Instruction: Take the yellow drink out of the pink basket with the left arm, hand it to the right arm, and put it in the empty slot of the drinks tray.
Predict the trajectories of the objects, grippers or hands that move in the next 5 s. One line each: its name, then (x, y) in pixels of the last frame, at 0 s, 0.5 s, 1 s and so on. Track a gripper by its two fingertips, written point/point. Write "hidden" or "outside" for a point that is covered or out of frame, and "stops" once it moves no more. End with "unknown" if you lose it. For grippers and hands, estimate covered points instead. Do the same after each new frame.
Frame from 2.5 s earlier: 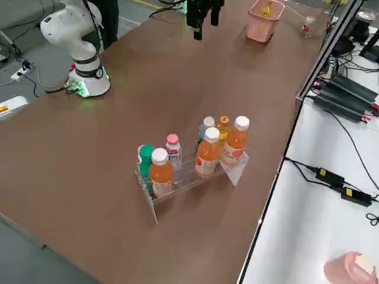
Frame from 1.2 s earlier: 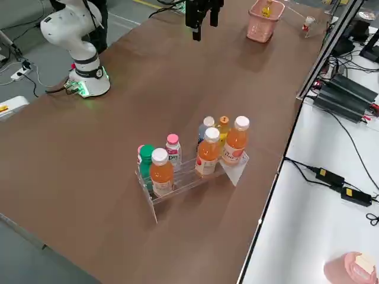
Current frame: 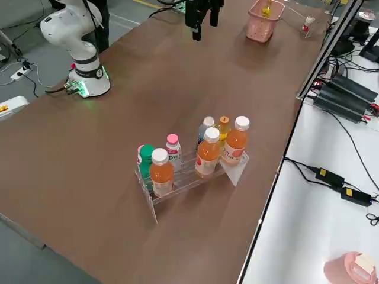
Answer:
yellow drink bottle: (265, 17) (265, 17) (265, 17) (265, 17) (265, 17) (265, 16) (266, 16) (266, 15) (270, 7) (272, 1) hidden
robot's left gripper: (298, 5)/(298, 1) (288, 10)/(288, 6) (284, 13)/(284, 8) (280, 14)/(280, 10) (278, 13)/(279, 10) (278, 13)/(279, 10) (278, 13)/(279, 11) (280, 12)/(280, 10) outside outside outside

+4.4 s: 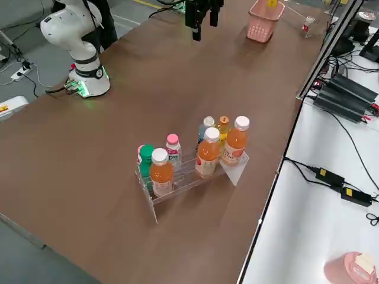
yellow drink bottle: (272, 1) hidden hidden hidden (246, 17) (244, 29) (242, 44) (241, 51) (242, 55) (243, 58) (243, 59)
robot's left gripper: outside outside outside outside (263, 0)/outside (254, 24)/(254, 21) (253, 34)/(251, 32) (252, 42)/(250, 40) (252, 47)/(250, 44) (257, 44)/(252, 39) (272, 13)/(266, 6)
robot's right gripper: (198, 40)/(214, 27) (198, 40)/(214, 27) (198, 40)/(214, 27) (198, 38)/(214, 25) (197, 37)/(213, 24) (194, 37)/(210, 25) (189, 39)/(207, 26) (183, 32)/(202, 19) (181, 32)/(200, 20) (182, 32)/(201, 19) (193, 29)/(207, 16)

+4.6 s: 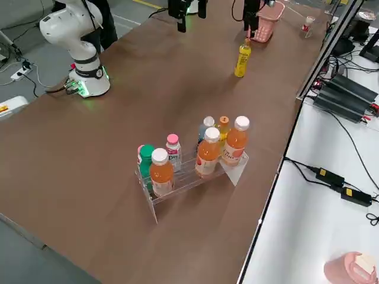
yellow drink bottle: (243, 59) (243, 59) (243, 59) (243, 59) (243, 59) (243, 59) (243, 59) (243, 59) (241, 60) (236, 65) (230, 69)
robot's left gripper: (258, 43)/(253, 36) (279, 3)/outside outside outside outside stops
robot's right gripper: (183, 31)/(202, 19) (199, 25)/(212, 12) (234, 17)/(235, 5) (247, 27)/(249, 16) (249, 41)/(250, 32) (250, 45)/(250, 38) (250, 46)/(250, 41) (250, 47)/(250, 43) (250, 47)/(249, 43) (252, 43)/(253, 40) (250, 46)/(253, 43)

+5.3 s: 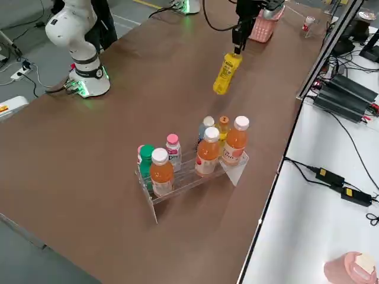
yellow drink bottle: (227, 72) (224, 77) (221, 82) (219, 87) (207, 90) (195, 92) (188, 99) (190, 111) (191, 123) (192, 132) (191, 136)
robot's right gripper: (238, 54)/(242, 51) (226, 59)/(232, 57) (223, 64)/(231, 62) (220, 67)/(230, 66) (204, 57)/(214, 55) (185, 61)/(196, 60) (185, 80)/(197, 78) (193, 104)/(204, 101) (192, 110)/(202, 108) (192, 114)/(202, 112) (193, 121)/(202, 118)

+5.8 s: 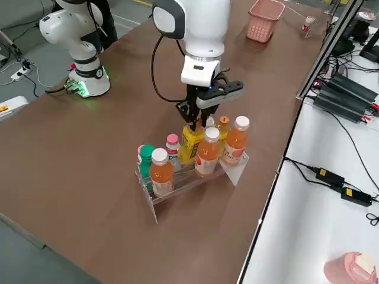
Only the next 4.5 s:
yellow drink bottle: (191, 143) (191, 146) (191, 149) (190, 151) stops
robot's right gripper: (193, 129)/(202, 126) (195, 133)/(204, 130) (195, 138)/(204, 134) (195, 138)/(204, 134) (195, 137)/(206, 132) (192, 135)/(213, 127) (186, 101)/(210, 92) (190, 48)/(207, 40) (194, 40)/(206, 29) (192, 46)/(204, 34)

